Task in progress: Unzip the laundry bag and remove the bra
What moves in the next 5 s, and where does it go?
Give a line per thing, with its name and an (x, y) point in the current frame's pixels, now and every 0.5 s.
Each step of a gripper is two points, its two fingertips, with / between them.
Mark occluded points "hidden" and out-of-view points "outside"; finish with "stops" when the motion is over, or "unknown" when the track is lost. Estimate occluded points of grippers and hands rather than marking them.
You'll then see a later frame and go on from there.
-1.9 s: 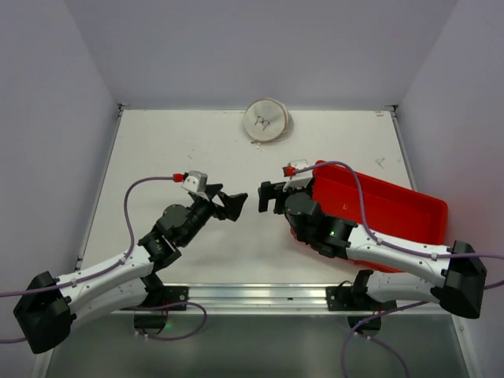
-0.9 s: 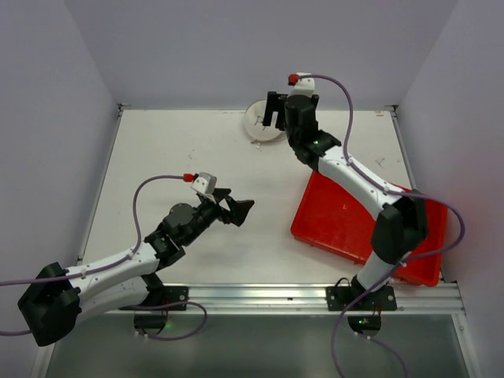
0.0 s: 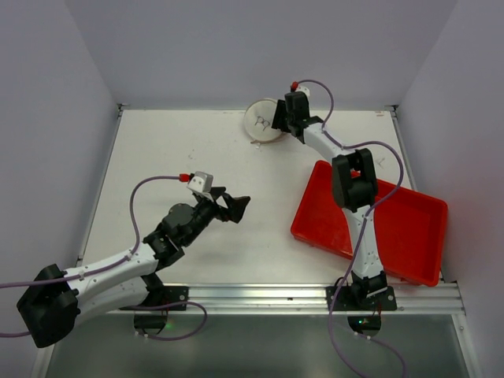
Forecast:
white mesh laundry bag: (268, 120) (264, 120) (262, 139) (259, 162) (256, 168) (255, 169) (254, 171) (248, 178) (243, 181) (239, 184) (238, 183)
robot's left gripper: (226, 187)/(249, 196) (225, 187)/(248, 195) (220, 184)/(244, 189) (216, 184)/(238, 185) (223, 188)/(243, 188) (219, 185)/(237, 181) (227, 181)/(241, 178) (231, 181)/(232, 181) (229, 182)/(229, 182) (228, 187)/(228, 187) (227, 186)/(227, 186)
robot's right gripper: (275, 124)/(290, 126) (278, 123)/(279, 123) (274, 140)/(274, 140) (269, 160)/(269, 160) (267, 162)/(267, 162) (267, 161)/(267, 161) (267, 164)/(267, 164) (265, 170)/(265, 170) (267, 180)/(274, 181) (231, 203)/(235, 201) (225, 203)/(231, 201)

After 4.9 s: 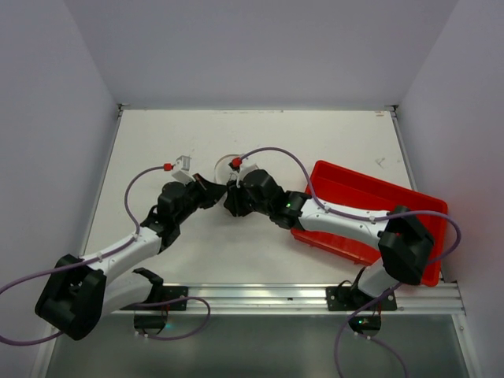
robot's right gripper: (225, 204)/(230, 201) (226, 205)/(231, 202) (225, 214)/(229, 211) (225, 211)/(230, 209) (226, 209)/(230, 207) (224, 211)/(228, 208) (224, 207)/(227, 206) (226, 205)/(229, 204) (222, 208)/(225, 207) (223, 207)/(226, 206) (226, 205)/(226, 205)

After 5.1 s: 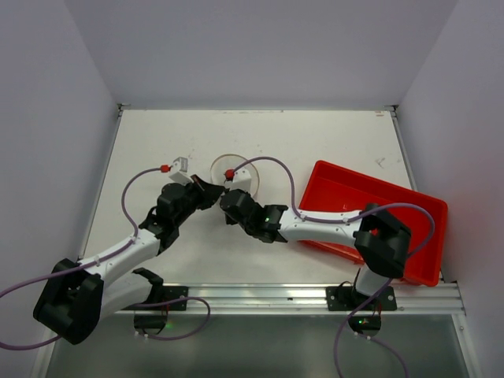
white mesh laundry bag: (235, 183) (240, 181) (249, 186) (246, 186) (243, 187) stops
robot's left gripper: (223, 187)/(223, 187) (225, 183)/(225, 183) (221, 178)/(234, 176) (216, 190)/(232, 185) (230, 192)/(230, 192) (225, 181)/(225, 181) (211, 180)/(225, 174) (213, 194)/(225, 186) (225, 187)/(225, 187) (224, 181)/(228, 179) (214, 190)/(225, 183)
robot's right gripper: (227, 206)/(228, 206) (239, 205)/(240, 205) (249, 204)/(249, 203) (238, 207)/(238, 207) (232, 206)/(232, 206) (253, 199)/(253, 199) (255, 201)/(255, 201) (235, 202)/(236, 202) (238, 205)/(238, 205) (253, 203)/(254, 203) (242, 201)/(242, 200)

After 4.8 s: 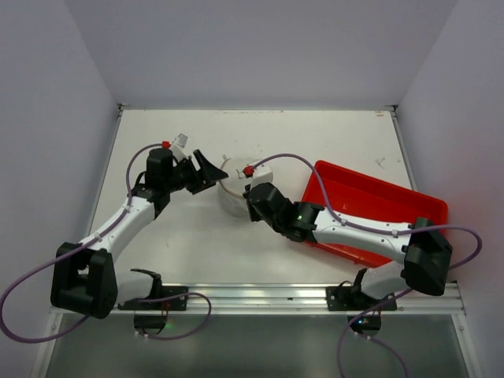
white mesh laundry bag: (242, 187) (236, 190) (235, 191) (240, 188) (238, 189) (236, 190) (238, 187) (238, 186) (234, 190) (233, 194) (233, 195)
robot's left gripper: (216, 182)/(227, 175) (213, 193)/(224, 185) (221, 184)/(221, 184) (221, 170)/(228, 166) (204, 180)/(218, 173) (214, 187)/(223, 181) (224, 180)/(224, 180) (218, 175)/(226, 171) (208, 179)/(222, 170) (209, 189)/(221, 180) (207, 188)/(220, 178)
robot's right gripper: (248, 201)/(249, 201) (220, 205)/(220, 205) (227, 208)/(227, 208) (249, 201)/(250, 201) (234, 196)/(235, 196) (226, 197)/(226, 197) (237, 199)/(237, 199) (253, 196)/(253, 196) (234, 194)/(234, 194) (223, 194)/(224, 194) (225, 192)/(226, 192)

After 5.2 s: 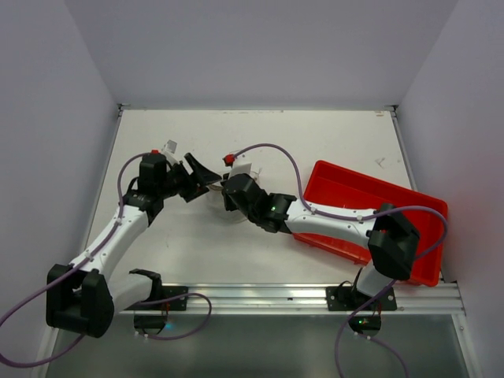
white mesh laundry bag: (233, 195) (236, 187) (238, 187) (237, 186) (236, 184) (233, 187) (234, 189) (232, 187) stops
robot's left gripper: (209, 188)/(220, 177) (218, 183)/(218, 183) (221, 185)/(221, 185) (221, 184)/(221, 184) (221, 181)/(221, 181) (216, 184)/(216, 184) (217, 187)/(217, 187) (215, 185)/(215, 185) (215, 186)/(215, 186) (215, 185)/(215, 185) (207, 190)/(218, 188)
robot's right gripper: (223, 191)/(224, 191) (219, 196)/(219, 196) (240, 207)/(240, 207) (254, 201)/(254, 201) (258, 198)/(258, 198) (254, 205)/(262, 201) (225, 166)/(246, 167) (216, 168)/(236, 172) (210, 166)/(230, 171) (214, 166)/(218, 167) (220, 168)/(220, 168)

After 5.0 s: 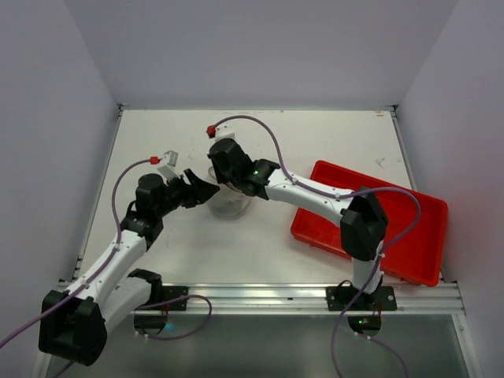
white mesh laundry bag: (230, 185) (229, 184) (230, 183) (232, 183) (237, 188) (242, 194) stops
black bra: hidden hidden (229, 192) (228, 192) (225, 192) (226, 196) (226, 198) (223, 202) stops
robot's left gripper: (208, 189)/(218, 187) (207, 187)/(219, 181) (203, 177)/(216, 170) (213, 178)/(213, 178) (210, 177)/(210, 177) (212, 184)/(212, 184) (211, 189)/(211, 189) (207, 187)/(207, 187) (206, 187)/(206, 187) (203, 190)/(203, 190) (200, 189)/(200, 189)
robot's right gripper: (219, 168)/(219, 168) (226, 173)/(226, 173) (228, 175)/(228, 175) (230, 172)/(230, 172) (275, 164)/(277, 163) (266, 170)/(279, 169) (226, 185)/(236, 180) (221, 208)/(235, 199) (218, 206)/(234, 196) (216, 207)/(230, 200) (228, 205)/(228, 205)

